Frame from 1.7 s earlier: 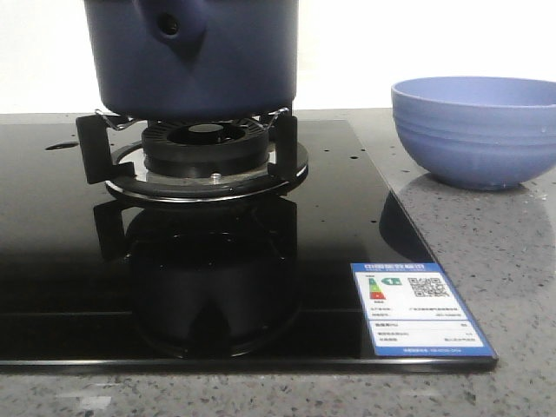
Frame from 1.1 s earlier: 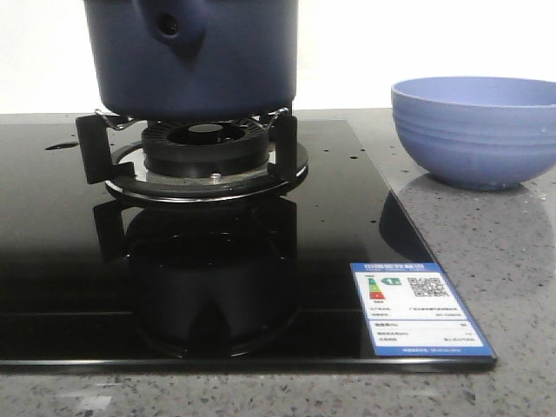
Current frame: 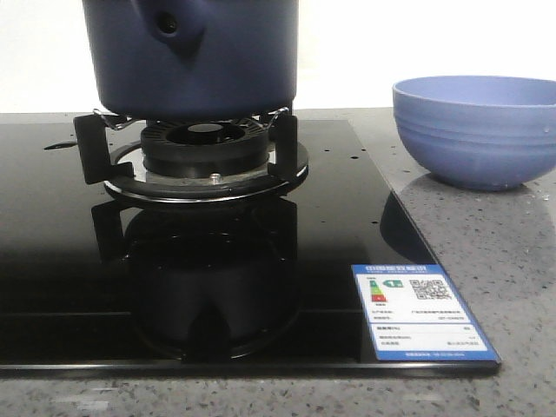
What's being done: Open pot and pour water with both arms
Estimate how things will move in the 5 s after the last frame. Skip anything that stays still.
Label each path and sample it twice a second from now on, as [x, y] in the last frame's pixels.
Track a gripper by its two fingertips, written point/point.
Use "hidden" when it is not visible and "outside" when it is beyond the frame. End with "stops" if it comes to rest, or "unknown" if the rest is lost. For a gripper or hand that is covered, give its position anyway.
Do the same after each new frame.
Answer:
right gripper: outside outside outside outside outside outside outside outside outside [544, 70]/[554, 73] [550, 95]/[554, 103]

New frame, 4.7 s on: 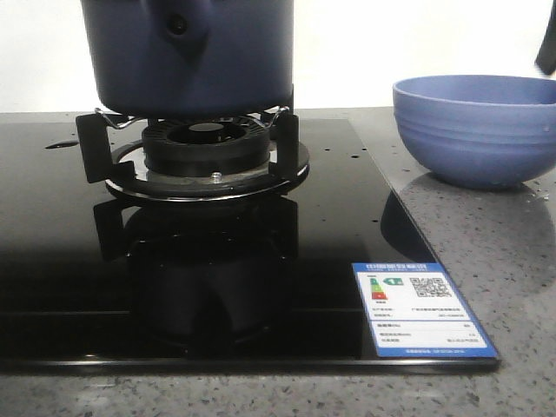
light blue bowl: [479, 131] [488, 131] [468, 44] hidden hidden hidden hidden hidden hidden hidden hidden
right gripper: [544, 70]/[554, 73] [553, 111]/[554, 123] outside outside outside outside outside outside outside outside outside

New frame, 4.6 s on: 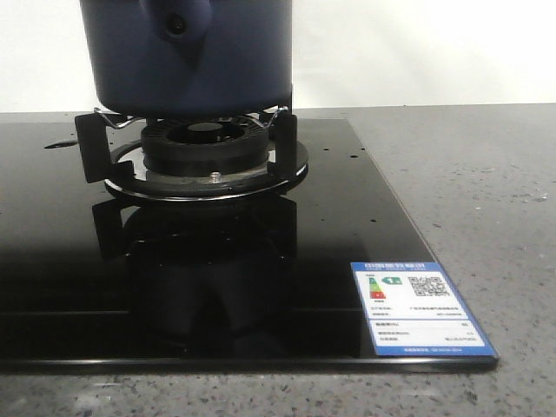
light blue bowl: hidden hidden hidden hidden hidden [502, 96] [500, 108] [497, 120] [497, 123] [498, 124] [499, 131]
right gripper: outside outside outside outside outside outside [554, 90]/[554, 102] [554, 93]/[554, 106] [554, 96]/[554, 109] [554, 97]/[554, 109] [554, 104]/[554, 116]

